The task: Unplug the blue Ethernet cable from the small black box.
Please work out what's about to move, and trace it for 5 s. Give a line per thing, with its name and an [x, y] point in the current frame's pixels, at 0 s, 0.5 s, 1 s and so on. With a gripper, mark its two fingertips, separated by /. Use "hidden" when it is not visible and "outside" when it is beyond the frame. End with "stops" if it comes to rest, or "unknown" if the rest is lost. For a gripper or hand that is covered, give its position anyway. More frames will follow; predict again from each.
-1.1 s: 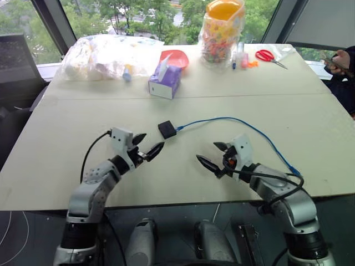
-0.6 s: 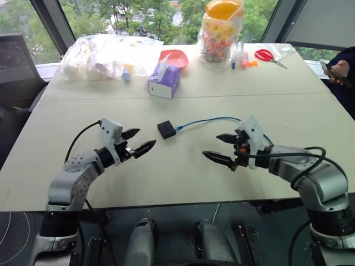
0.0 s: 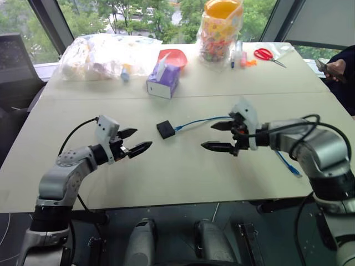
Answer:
small black box: [166, 130] [166, 130] [166, 128] [167, 124] [173, 124] [162, 129] [161, 134] [159, 134] [156, 135] stops
blue Ethernet cable: [248, 126] [248, 126] [247, 129] [247, 134] [251, 140] [248, 143] [247, 144] [245, 143] [242, 142] stops
left gripper: [138, 130]/[153, 142] [132, 130]/[148, 144] [127, 134]/[145, 146] [131, 129]/[148, 141] [153, 126]/[163, 139] [162, 122]/[168, 134] [163, 128]/[166, 135] [160, 128]/[163, 135] [158, 128]/[160, 136] stops
right gripper: [210, 127]/[201, 145] [188, 123]/[184, 141] [180, 125]/[177, 137] [181, 127]/[179, 131] [186, 125]/[185, 128] [178, 128]/[177, 132] [177, 132]/[177, 135] [173, 133]/[173, 138] [169, 133]/[168, 140] [167, 135]/[165, 142] [167, 138]/[166, 141]

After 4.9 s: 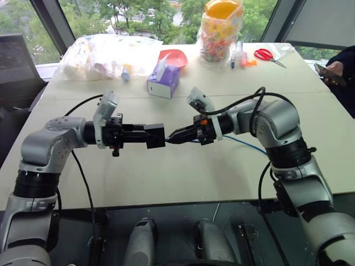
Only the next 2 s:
small black box: [155, 136] [155, 137] [144, 134] [166, 127] [172, 129]
blue Ethernet cable: [241, 142] [241, 142] [258, 132] [257, 126] [257, 127]
left gripper: [156, 130]/[159, 137] [157, 130]/[160, 137] [145, 127]/[148, 135] [167, 123]/[171, 130] [172, 125]/[177, 131]
right gripper: [167, 138]/[166, 141] [168, 139]/[166, 141] [196, 124]/[195, 127] [207, 94]/[197, 110] [217, 119]/[201, 133]

